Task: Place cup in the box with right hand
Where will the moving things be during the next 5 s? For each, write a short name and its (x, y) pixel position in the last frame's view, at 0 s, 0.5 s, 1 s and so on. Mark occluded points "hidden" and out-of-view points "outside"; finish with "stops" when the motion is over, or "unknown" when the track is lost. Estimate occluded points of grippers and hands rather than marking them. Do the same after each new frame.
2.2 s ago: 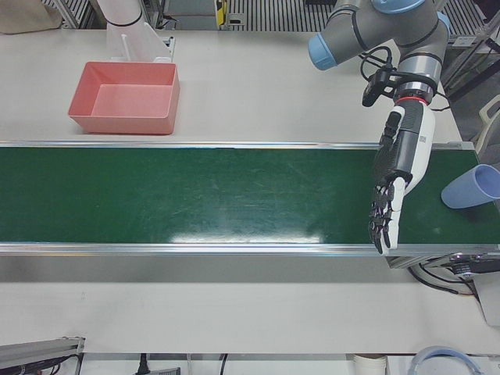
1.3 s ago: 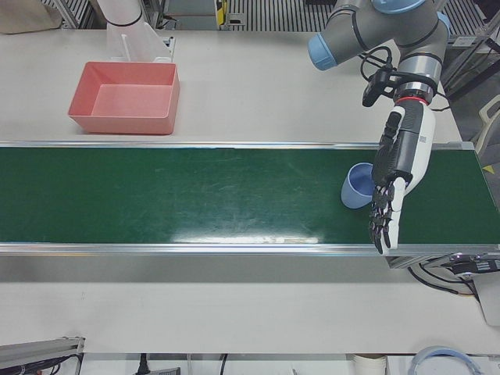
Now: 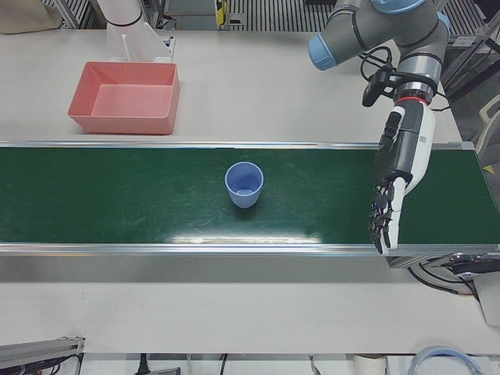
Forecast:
blue plastic cup: (245, 184) (183, 184) (138, 184) (94, 184) (47, 184) hidden hidden hidden hidden hidden hidden

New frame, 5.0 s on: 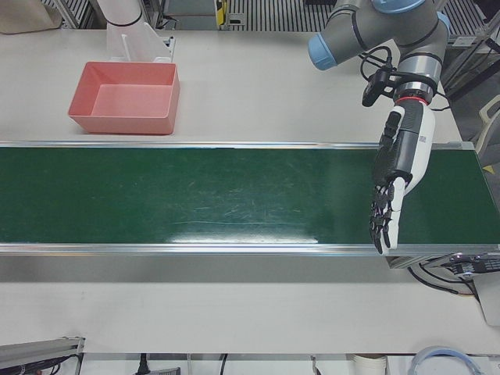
blue plastic cup: hidden hidden hidden hidden hidden (100, 92) (110, 88) (121, 85) (127, 84) stops

